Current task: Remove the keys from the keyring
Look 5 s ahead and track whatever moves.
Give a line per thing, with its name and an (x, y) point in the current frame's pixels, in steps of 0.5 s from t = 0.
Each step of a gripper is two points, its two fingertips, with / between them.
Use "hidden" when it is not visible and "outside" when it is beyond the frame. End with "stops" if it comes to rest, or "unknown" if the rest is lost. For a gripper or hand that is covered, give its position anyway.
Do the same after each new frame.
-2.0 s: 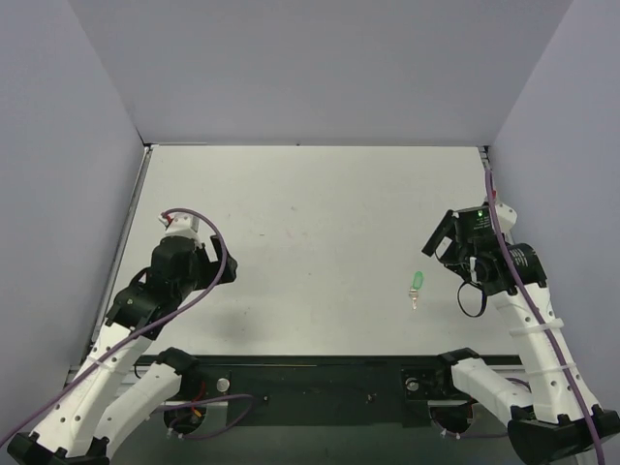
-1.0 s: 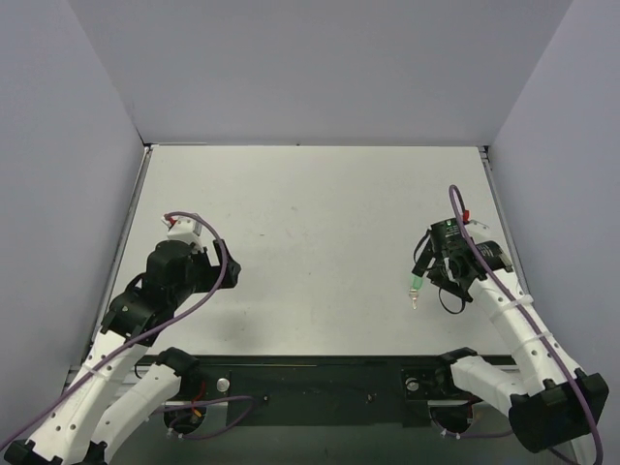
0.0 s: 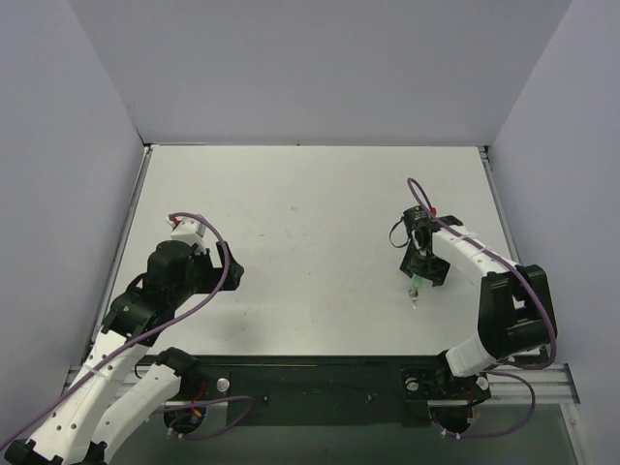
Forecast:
key on a ring with green tag: (416, 289) (416, 289) (417, 289) (419, 292) (423, 292) (423, 292) (423, 292) (424, 292) (425, 292) stops
robot's right gripper: (414, 277)/(434, 284) (412, 279)/(430, 284) (419, 280)/(429, 283) (423, 281)/(425, 282) (426, 277)/(428, 278) (418, 258)/(426, 261) (419, 272)/(439, 278) (423, 281)/(442, 285) (429, 283)/(443, 286) (434, 285)/(438, 286) (430, 283)/(437, 285)

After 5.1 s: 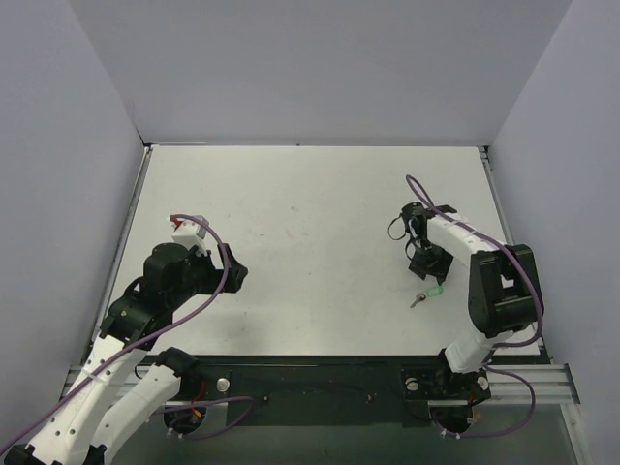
key on a ring with green tag: (427, 295) (427, 295) (418, 293) (398, 292) (380, 287) (379, 289) (361, 285) (330, 288) (313, 287) (342, 269) (363, 268)
robot's left gripper: (214, 268)/(245, 269) (214, 268)/(245, 269) (214, 268)/(245, 269) (214, 268)/(245, 269) (214, 268)/(245, 269) (214, 268)/(245, 269) (219, 270)/(249, 272) (239, 264)/(257, 278) (233, 245)/(252, 257) (270, 216)/(299, 233) (280, 230)/(305, 251)
robot's right gripper: (427, 279)/(442, 284) (424, 289)/(440, 300) (420, 285)/(426, 290) (384, 283)/(389, 286) (370, 281)/(375, 283) (376, 283)/(378, 284) (363, 275)/(365, 276) (327, 278)/(329, 279) (311, 276)/(313, 277) (343, 260)/(346, 262) (372, 255)/(375, 257)

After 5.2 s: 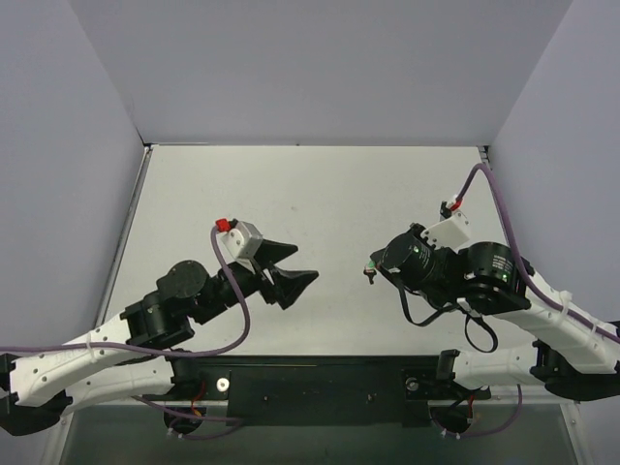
key on a ring with green tag: (370, 269) (378, 266) (363, 277) (350, 285) (337, 293) (327, 301) (323, 302) (319, 303) (318, 305) (321, 304) (307, 295)
robot's left gripper: (296, 247)/(317, 271) (330, 275)/(349, 307) (320, 270)/(336, 306) (308, 273)/(322, 306) (295, 263)/(309, 291) (301, 276)/(311, 308) (311, 282)/(319, 313) (312, 287)/(319, 313) (315, 295)/(319, 310) (316, 305)/(316, 305) (308, 300)/(308, 300)
robot's right gripper: (374, 255)/(377, 257) (383, 256)/(385, 257) (364, 266)/(366, 268) (342, 275)/(345, 276) (330, 282)/(332, 283) (325, 286)/(328, 287) (319, 290)/(322, 290) (315, 291)/(318, 292) (314, 292)/(317, 293) (312, 291)/(316, 292) (307, 273)/(336, 278)

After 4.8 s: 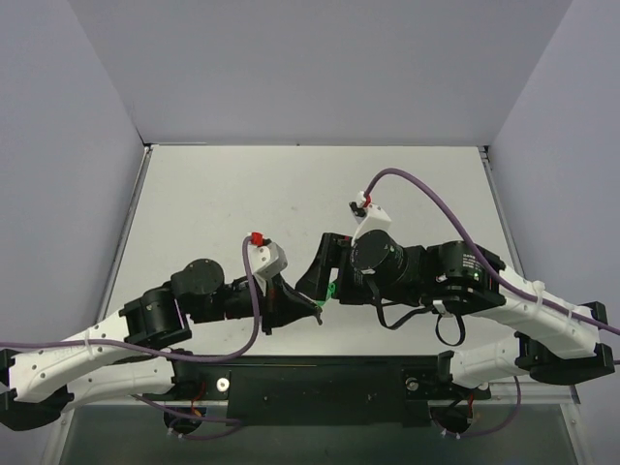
key on a ring with green tag: (324, 303) (290, 286) (278, 274) (276, 270) (276, 264) (275, 263) (281, 268) (274, 279) (267, 291) (265, 309) (267, 315)
robot's left gripper: (316, 308)/(316, 308) (285, 282)/(285, 282) (273, 272)/(273, 272) (274, 269)/(274, 269) (276, 265)/(276, 265) (275, 263)/(274, 262) (248, 263)/(241, 256) (242, 267)/(242, 266) (246, 276)/(247, 284) (254, 287)/(257, 302) (260, 295)/(262, 308)
robot's right gripper: (300, 285)/(327, 287) (312, 279)/(341, 284) (292, 287)/(318, 289) (280, 276)/(300, 280) (279, 268)/(289, 271) (279, 265)/(281, 266) (288, 266)/(290, 267) (281, 276)/(283, 276) (276, 289)/(278, 289) (275, 306)/(276, 305) (277, 313)/(278, 312)

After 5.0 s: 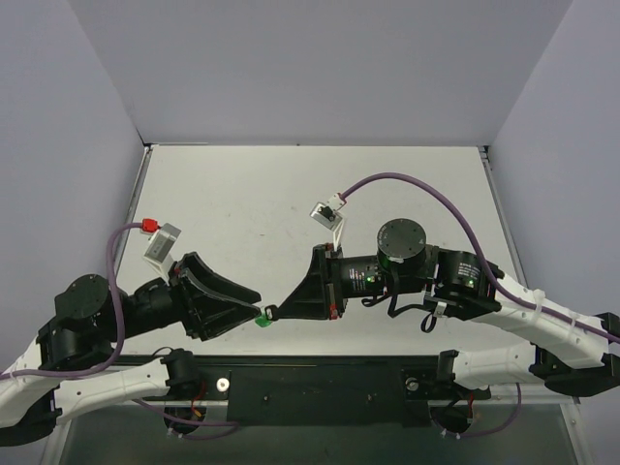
key on a ring with green tag: (267, 316) (266, 320) (266, 323) (267, 325) (267, 328) (269, 329) (269, 325) (270, 313) (274, 310) stops
robot's left gripper: (261, 295)/(262, 308) (269, 301)/(270, 310) (274, 307)/(274, 310) (272, 305)/(273, 312) (273, 307)/(274, 313) (275, 311)/(275, 316) (275, 315)/(275, 315) (275, 295)/(275, 295) (281, 290)/(281, 290) stops
robot's right gripper: (277, 313)/(278, 312) (276, 316)/(277, 315) (276, 318)/(277, 317) (277, 321)/(278, 319) (277, 323)/(278, 322) (277, 324)/(278, 323) (276, 325)/(278, 323) (276, 309)/(286, 302) (276, 302)/(280, 299) stops

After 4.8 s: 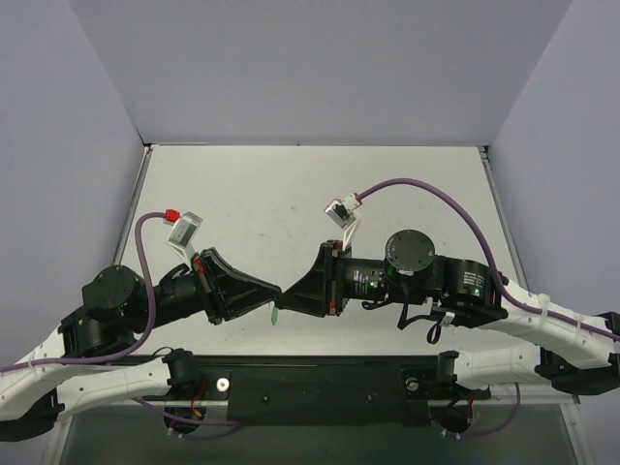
key on a ring with green tag: (276, 309) (278, 309) (277, 309) (289, 305) (300, 301) (310, 298) (313, 300) (316, 303) (317, 302) (315, 297) (313, 292)
robot's left gripper: (282, 289)/(282, 289) (284, 288)/(284, 288) (283, 288)/(284, 288) (273, 271)/(278, 279) (259, 272)/(265, 279) (284, 289)/(288, 297) (303, 291)/(307, 297) (309, 291)/(311, 297) (317, 295)/(318, 298) (317, 298)/(317, 298) (313, 285)/(313, 285)
robot's right gripper: (276, 301)/(279, 299) (277, 303)/(279, 301) (278, 303)/(279, 302) (284, 304)/(285, 303) (307, 291)/(308, 290) (313, 294)/(314, 293) (316, 298)/(316, 297) (320, 300)/(321, 298) (320, 301)/(320, 300) (319, 300)/(319, 299) (314, 288)/(314, 287)

